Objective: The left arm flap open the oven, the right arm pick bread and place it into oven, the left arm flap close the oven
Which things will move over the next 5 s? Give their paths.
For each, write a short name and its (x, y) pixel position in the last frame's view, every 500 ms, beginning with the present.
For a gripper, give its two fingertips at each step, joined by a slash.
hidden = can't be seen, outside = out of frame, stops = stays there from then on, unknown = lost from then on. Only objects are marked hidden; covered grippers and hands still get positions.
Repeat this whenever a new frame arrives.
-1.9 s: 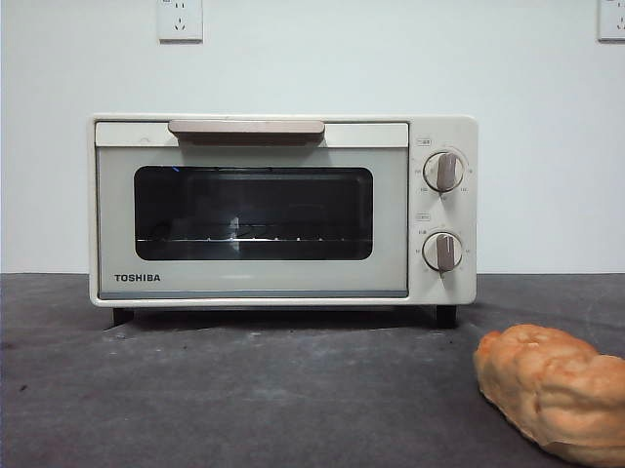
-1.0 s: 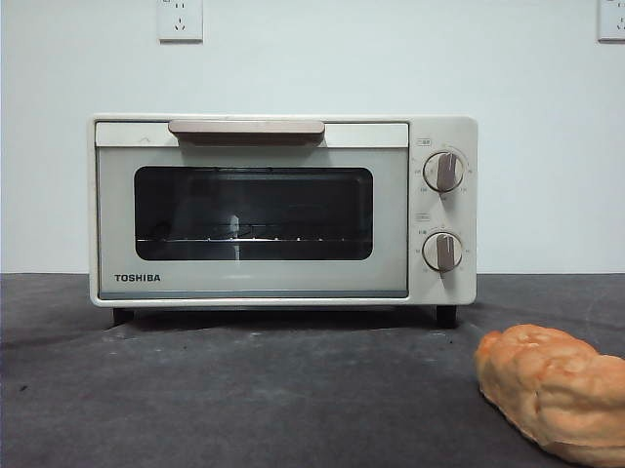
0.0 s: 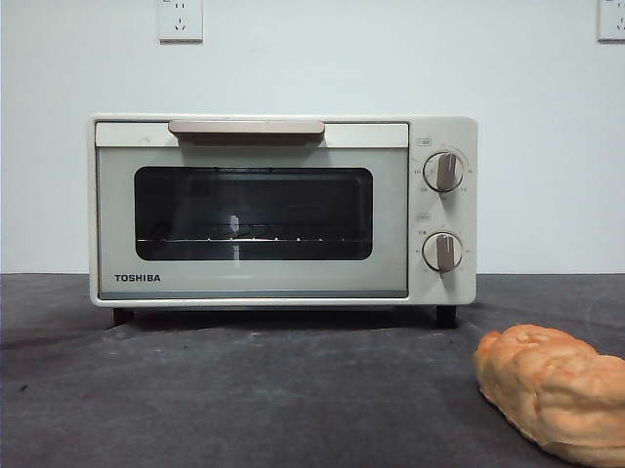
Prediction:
golden bread loaf: (564, 395) (564, 395) (566, 395) (563, 381) (554, 281) (564, 140) (569, 72) (570, 70) (570, 70) (570, 70) (545, 81)
oven door with glass window: (252, 210) (252, 210) (252, 210) (252, 210) (252, 210) (252, 210) (252, 210) (251, 210) (243, 231) (239, 309) (239, 318)
left gripper: outside outside outside outside outside (213, 91)/(220, 84) (226, 108)/(232, 102) (248, 125)/(255, 118) (251, 168)/(260, 159) (205, 189)/(218, 183) (177, 134)/(189, 128)
right gripper: outside (565, 137)/(575, 139) (512, 293)/(586, 275) (484, 374)/(585, 349) (486, 273)/(565, 257) (504, 138)/(577, 124) (513, 74)/(583, 61) (515, 73)/(584, 60) (515, 73)/(584, 60) (514, 73)/(584, 61) (488, 83)/(561, 75)

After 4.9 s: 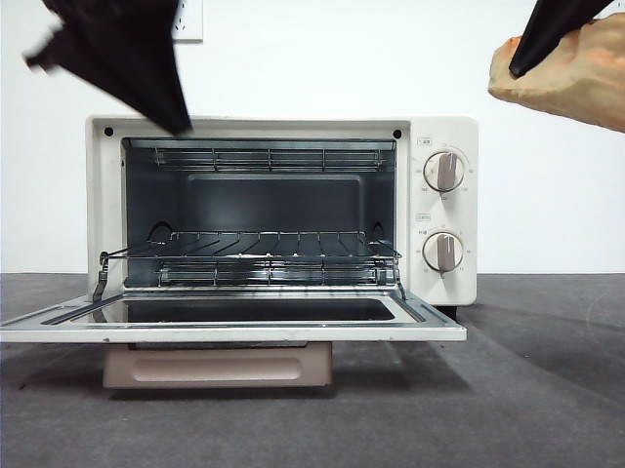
golden bread loaf: (570, 70) (448, 125) (327, 179) (303, 216) (298, 226) stops
left gripper: (177, 134)/(189, 128) outside outside outside outside outside outside outside outside (0, 86)/(3, 77) (22, 179)/(30, 170)
right gripper: (514, 74)/(584, 61) (389, 116)/(470, 128) (294, 162)/(357, 179) (284, 199)/(333, 214) (269, 209)/(340, 229) (267, 182)/(342, 205) (273, 94)/(352, 131) (332, 50)/(403, 103) (385, 24)/(449, 92) (380, 4)/(444, 58) (382, 0)/(445, 57)

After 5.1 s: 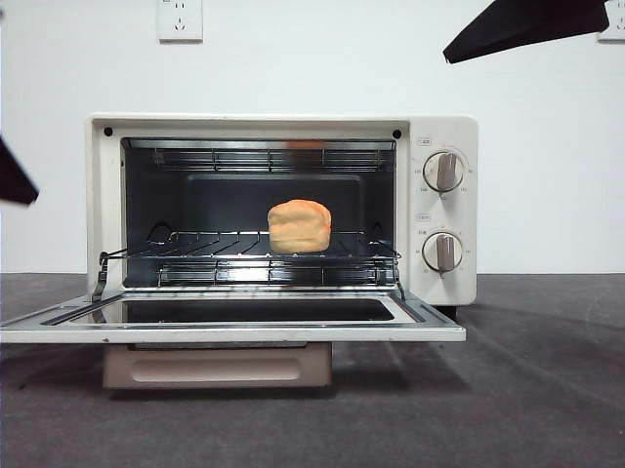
golden bread loaf: (300, 226) (300, 226) (300, 226) (302, 224) (304, 208) (303, 216) stops
oven door with glass window: (239, 318) (239, 318) (239, 318) (241, 312) (243, 242) (253, 210) stops
left gripper: (28, 204)/(37, 194) (4, 289)/(14, 279) (19, 344)/(29, 333) (38, 353)/(47, 342) (81, 292)/(87, 284) (96, 214)/(99, 204) (93, 171)/(96, 163) outside outside outside outside
right gripper: (383, 0)/(446, 58) (387, 0)/(450, 63) (387, 0)/(450, 63) (387, 0)/(450, 63) (387, 0)/(450, 63) (388, 0)/(451, 64) (396, 0)/(455, 66) (400, 0)/(449, 58) (409, 3)/(443, 49) (416, 18)/(429, 32) (422, 21)/(429, 32)

